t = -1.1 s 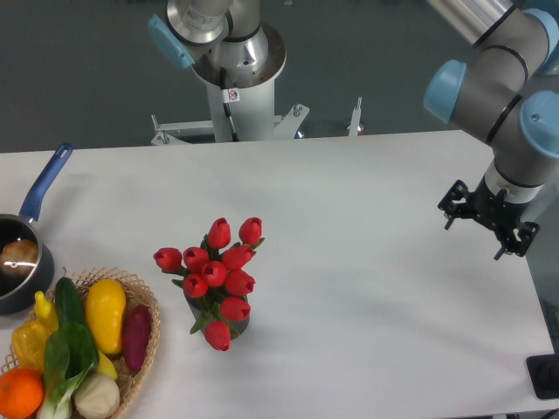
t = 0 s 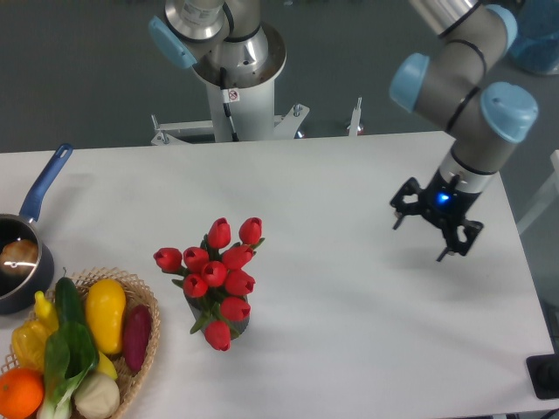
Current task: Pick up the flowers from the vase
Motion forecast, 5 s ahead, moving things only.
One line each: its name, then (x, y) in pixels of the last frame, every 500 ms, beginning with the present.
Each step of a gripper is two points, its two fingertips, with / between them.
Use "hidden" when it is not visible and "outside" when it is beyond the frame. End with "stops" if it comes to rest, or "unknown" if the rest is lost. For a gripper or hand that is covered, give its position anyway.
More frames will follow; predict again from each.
bouquet of red tulips: (216, 279) (216, 279) (216, 279) (215, 279) (215, 280) (215, 280) (216, 275) (220, 257) (243, 232) (315, 209) (411, 204)
gripper: (439, 257)/(398, 228) (384, 257)/(344, 227) (317, 276)/(279, 240) (264, 279)/(229, 238) (228, 278)/(208, 251) (228, 268)/(228, 268) (238, 264)/(238, 264) (230, 243)/(230, 243) (247, 226)/(247, 226) (308, 195)/(308, 195) (393, 196)/(393, 196)

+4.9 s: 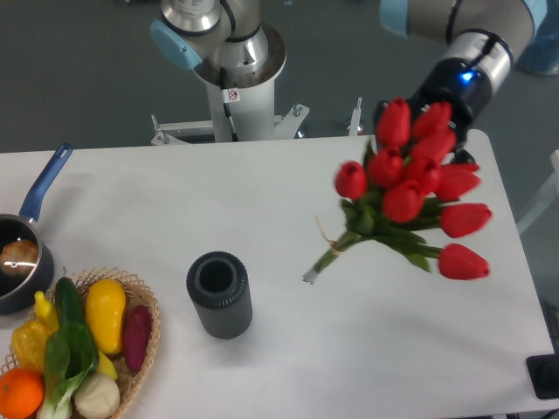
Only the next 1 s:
bouquet of red tulips: (408, 197) (433, 251) (431, 275)
gripper: (387, 193)/(387, 193) (416, 236)/(416, 236) (435, 245)/(435, 245)

